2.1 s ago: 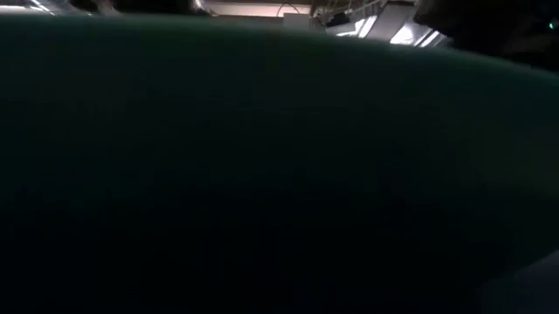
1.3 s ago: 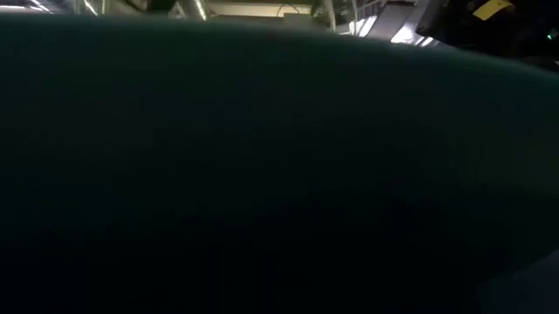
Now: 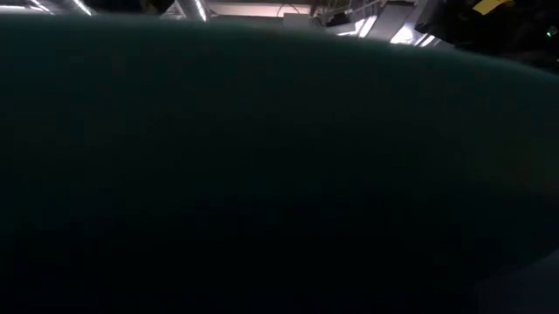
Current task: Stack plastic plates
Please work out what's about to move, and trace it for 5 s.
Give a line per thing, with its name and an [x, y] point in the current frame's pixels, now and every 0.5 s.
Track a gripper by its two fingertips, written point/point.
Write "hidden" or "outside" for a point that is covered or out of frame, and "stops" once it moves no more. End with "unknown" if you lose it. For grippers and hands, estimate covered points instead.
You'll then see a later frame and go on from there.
transparent yellowish plate: hidden hidden hidden hidden hidden hidden hidden hidden [241, 19] [260, 58] hidden
left gripper: outside outside outside outside outside outside [179, 48]/[162, 39] [179, 40]/[165, 29] [179, 26]/[170, 13] [205, 61]/[192, 48] [198, 66]/[170, 58]

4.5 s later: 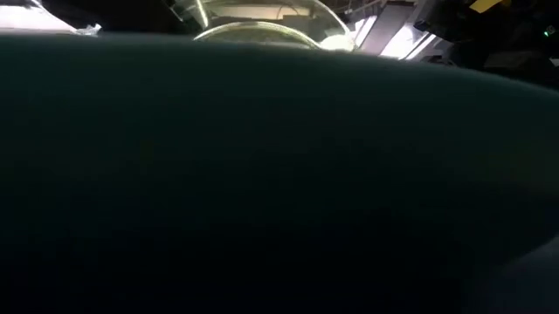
left gripper: [205, 61]/[192, 48] [198, 66]/[170, 58] [187, 70]/[148, 66] [159, 72]/[121, 69] [131, 73]/[95, 72] [107, 74]/[72, 74] [98, 74]/[63, 74] [89, 74]/[54, 74] [82, 74]/[47, 74] [74, 74]/[39, 74] [74, 74]/[39, 74]
right gripper: [424, 92]/[459, 100] [424, 92]/[459, 100] [424, 92]/[459, 101] [429, 93]/[464, 102] [433, 95]/[468, 103] [437, 96]/[472, 105] [439, 96]/[474, 105] [441, 96]/[476, 105] [443, 96]/[478, 105] stops

